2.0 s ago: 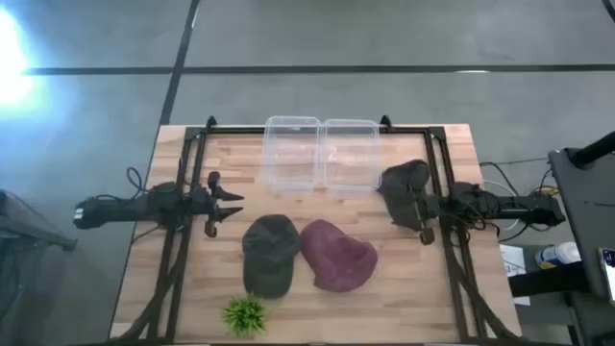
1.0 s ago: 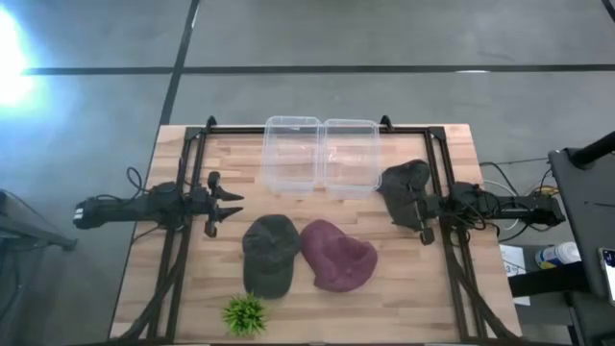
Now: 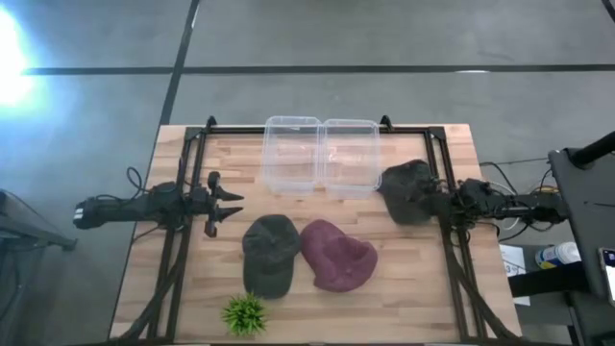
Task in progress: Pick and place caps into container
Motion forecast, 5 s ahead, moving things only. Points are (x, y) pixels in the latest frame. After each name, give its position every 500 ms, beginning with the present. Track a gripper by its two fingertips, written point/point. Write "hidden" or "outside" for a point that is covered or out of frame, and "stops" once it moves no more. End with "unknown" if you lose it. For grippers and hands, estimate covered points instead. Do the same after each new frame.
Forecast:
black cap: (405, 192) (405, 192) (405, 192) (404, 192) (403, 190) (401, 187) (399, 178) (398, 141) (396, 104) (379, 119) (362, 135)
robot's right gripper: (398, 210)/(391, 210) (396, 235)/(401, 227) (413, 240)/(415, 228) (412, 232)/(415, 222) (413, 218)/(416, 209) (403, 206)/(406, 201) (410, 200)/(410, 200) (414, 183)/(414, 183) (419, 135)/(419, 135) (386, 147)/(386, 147) (358, 163)/(360, 163)

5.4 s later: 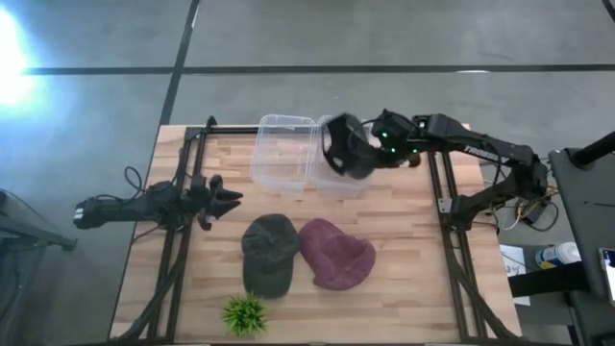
black cap: (349, 147) (346, 165) stops
dark grey cap: (270, 256) (270, 256) (270, 256) (270, 256) (270, 256) (270, 256) (279, 257) (283, 257) (287, 257) (279, 262) (273, 269)
maroon cap: (335, 255) (335, 255) (335, 255) (335, 255) (335, 255) (335, 255) (341, 252) (344, 250) (346, 249) stops
robot's left gripper: (242, 196)/(241, 202) (238, 193)/(235, 196) (241, 194)/(238, 195) (242, 227)/(242, 229) (244, 255)/(244, 255) (256, 271)/(256, 271) (283, 276)/(283, 276) (280, 259)/(280, 259) (278, 244)/(278, 244) (267, 255)/(267, 255) (268, 281)/(268, 281)
robot's right gripper: (371, 167)/(372, 167) (364, 160)/(366, 160) (354, 154)/(363, 150) (348, 196)/(356, 183) (334, 236)/(343, 227) (302, 256)/(310, 250) (297, 244)/(305, 236) (318, 250)/(322, 239) (324, 293)/(332, 289) (302, 310)/(310, 307) (293, 278)/(302, 275)

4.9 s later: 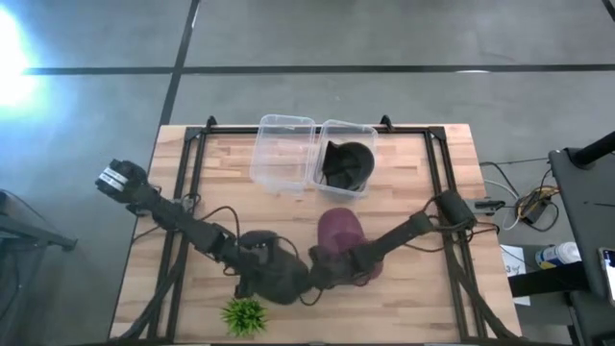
dark grey cap: (272, 267) (282, 265) (299, 229) (332, 172) (360, 135) (338, 151) (347, 166) (352, 168) stops
robot's left gripper: (266, 278)/(266, 278) (274, 282)/(274, 282) (279, 258)/(279, 258) (272, 223)/(272, 223) (276, 224)/(276, 224) (276, 223)/(276, 223) (274, 224)/(274, 224) (275, 223)/(275, 223) (275, 223)/(275, 223) (280, 232)/(280, 232) (307, 256)/(307, 257)
robot's right gripper: (294, 283)/(303, 281) (291, 273)/(298, 270) (308, 245)/(308, 245) (375, 156)/(375, 156) (366, 141)/(366, 141) (350, 159)/(350, 159) (357, 174)/(357, 174) (356, 168)/(358, 168) (347, 171)/(357, 167) (379, 227)/(388, 221) (366, 253)/(375, 248)

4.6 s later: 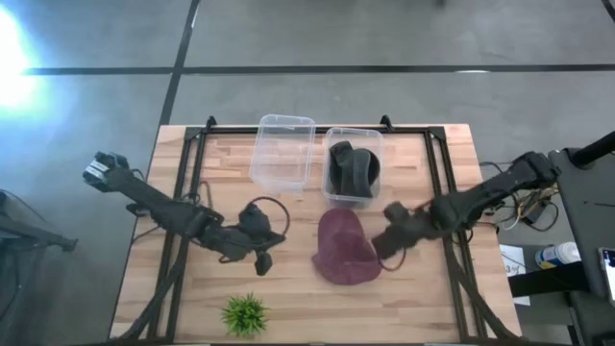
maroon cap: (347, 248) (342, 248) (320, 256) (293, 246) (293, 246) (291, 251) (289, 256) (291, 255) (295, 252) (299, 248) (311, 167)
robot's left gripper: (285, 238)/(285, 238) (311, 263)/(311, 263) (302, 265)/(302, 265) (293, 241)/(293, 241) (292, 255)/(292, 255) (287, 265)/(287, 265) (284, 264)/(284, 264) (287, 261)/(287, 261) (300, 259)/(300, 259) (293, 247)/(293, 247) (269, 229)/(270, 229)
robot's right gripper: (379, 242)/(388, 237) (361, 258)/(369, 253) (332, 289)/(334, 285) (350, 251)/(357, 248) (336, 239)/(343, 237) (322, 246)/(326, 245) (327, 243)/(331, 242) (321, 241)/(326, 239) (313, 244)/(316, 242) (311, 248)/(311, 247) (326, 180)/(326, 180)

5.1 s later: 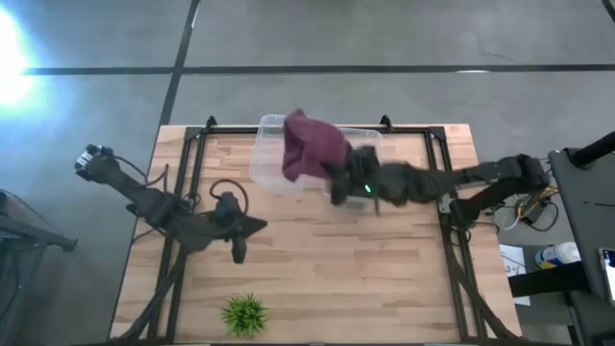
maroon cap: (314, 147) (297, 155) stops
robot's left gripper: (267, 223)/(267, 223) (264, 221)/(264, 221) (263, 218)/(263, 218) (279, 232)/(279, 232) (249, 196)/(249, 196) (235, 195)/(235, 195) (229, 184)/(229, 184) (229, 184)/(229, 184) (232, 182)/(232, 182) (240, 196)/(240, 196) (242, 201)/(242, 201)
robot's right gripper: (323, 162)/(323, 162) (297, 154)/(297, 154) (294, 147)/(302, 140) (340, 204)/(344, 196) (374, 207)/(374, 199) (391, 215)/(386, 206) (381, 209)/(379, 202) stops

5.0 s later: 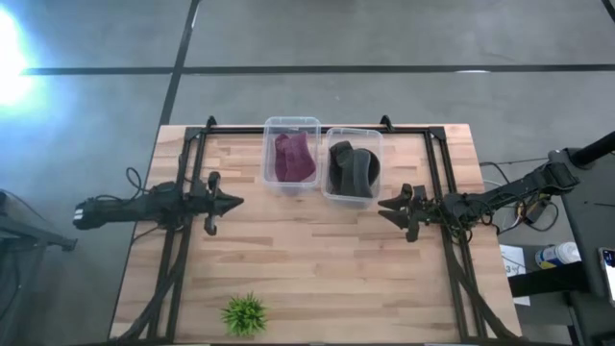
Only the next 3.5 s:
robot's right gripper: (378, 212)/(378, 204) (378, 212)/(378, 204) (394, 220)/(389, 209) stops

